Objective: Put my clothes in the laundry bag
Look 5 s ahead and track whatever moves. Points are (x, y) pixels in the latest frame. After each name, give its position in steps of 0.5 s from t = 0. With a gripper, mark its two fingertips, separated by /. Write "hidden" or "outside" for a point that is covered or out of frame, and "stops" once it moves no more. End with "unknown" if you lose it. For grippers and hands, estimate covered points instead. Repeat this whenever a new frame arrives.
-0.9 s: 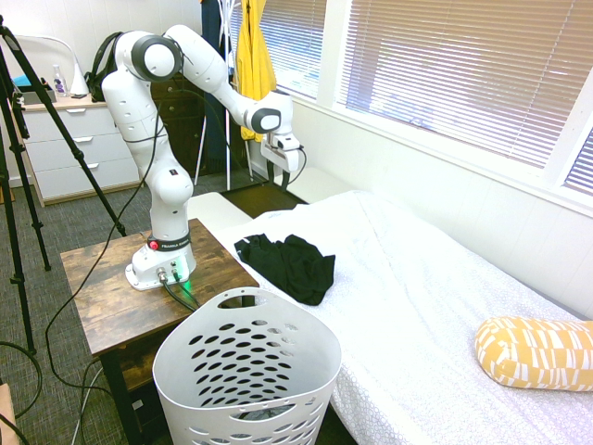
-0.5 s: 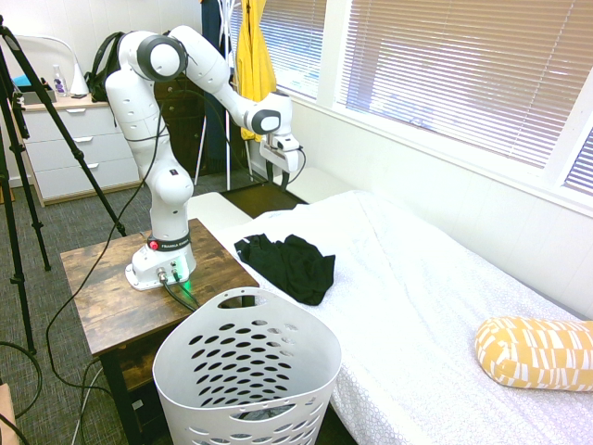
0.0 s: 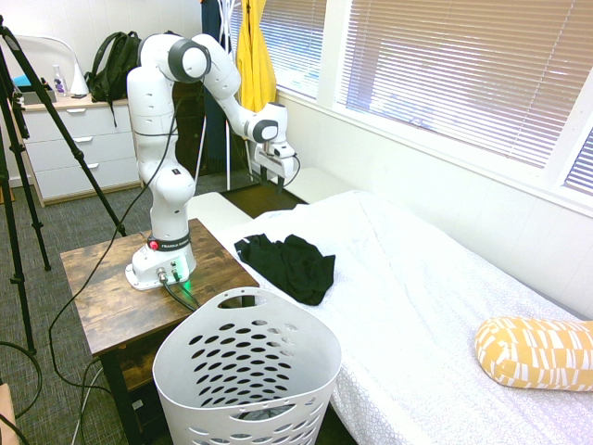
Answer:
black garment: (289, 266) (289, 266) (289, 266) (289, 266) (289, 266) (289, 266) (289, 266) (289, 266) (289, 266) (289, 265) (288, 245)
gripper: (279, 195)/(267, 187) (278, 220)/(267, 213) (284, 236)/(273, 230) (282, 244)/(272, 240) (282, 251)/(271, 250) (279, 253)/(267, 253) (276, 256)/(267, 256) (274, 258)/(268, 258) (271, 259)/(271, 259) (273, 253)/(273, 253) (281, 203)/(280, 203)

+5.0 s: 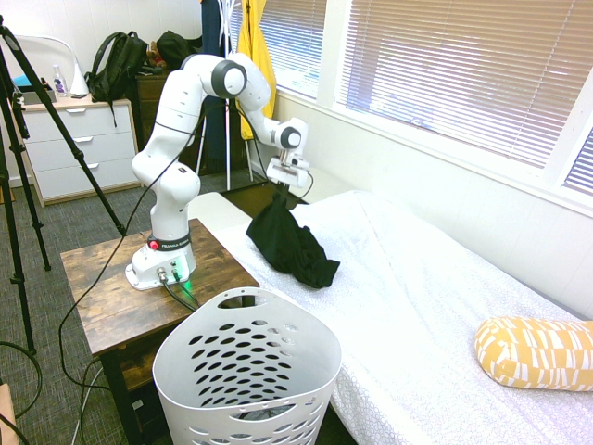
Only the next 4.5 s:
black garment: (288, 245) (287, 218) (286, 192) (252, 209) (219, 250) (232, 304) (247, 352) (252, 403) (248, 429) (248, 429)
gripper: (281, 203)/(280, 203) (291, 155)/(290, 155) (291, 124)/(290, 124) (267, 117)/(266, 117) (229, 188)/(228, 187) (257, 254)/(257, 253) (264, 309)/(264, 308) (256, 324)/(257, 319) (291, 286)/(290, 277) (318, 211)/(309, 205)

